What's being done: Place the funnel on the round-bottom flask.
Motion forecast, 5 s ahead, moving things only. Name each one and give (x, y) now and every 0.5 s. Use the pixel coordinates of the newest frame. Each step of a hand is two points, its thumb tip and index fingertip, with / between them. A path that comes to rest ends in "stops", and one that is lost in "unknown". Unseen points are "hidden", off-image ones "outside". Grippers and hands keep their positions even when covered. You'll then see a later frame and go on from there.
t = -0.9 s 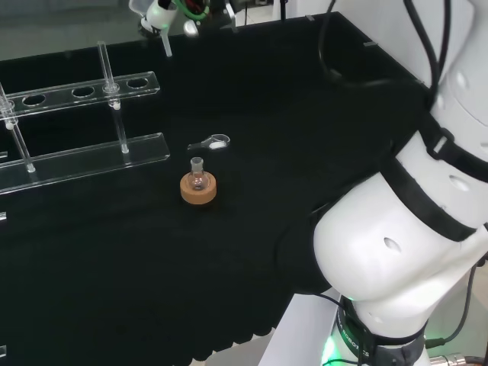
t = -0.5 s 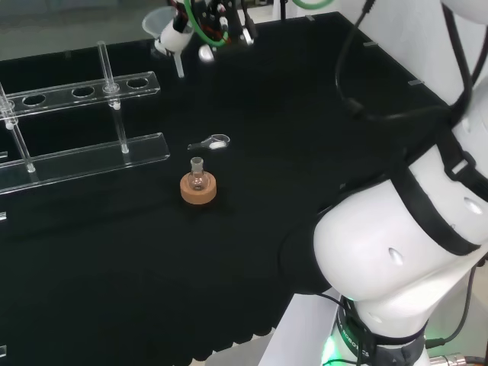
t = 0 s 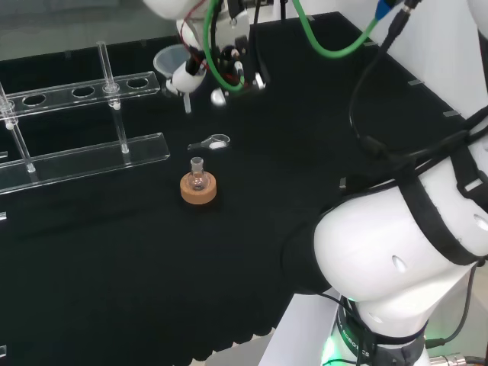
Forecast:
translucent plastic funnel: (178, 76) (175, 103) (180, 113) (185, 124) (191, 129) (194, 132) (193, 136) (192, 140) (193, 144) (193, 148) (194, 150)
five-fingered robot hand: (168, 91)/(174, 82) (165, 120)/(172, 110) (171, 129)/(177, 120) (176, 139)/(182, 130) (182, 143)/(188, 135) (185, 146)/(191, 137) (184, 149)/(190, 141) (183, 153)/(189, 146) (184, 158)/(189, 150) (185, 163)/(191, 155) (187, 166)/(192, 158)

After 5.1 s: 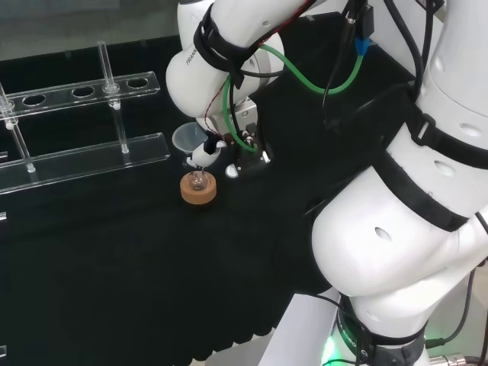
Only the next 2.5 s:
five-fingered robot hand: (188, 166)/(193, 158) (189, 168)/(193, 159) (187, 169)/(192, 160) (183, 167)/(193, 152) (181, 153)/(202, 112) (185, 135)/(192, 73)

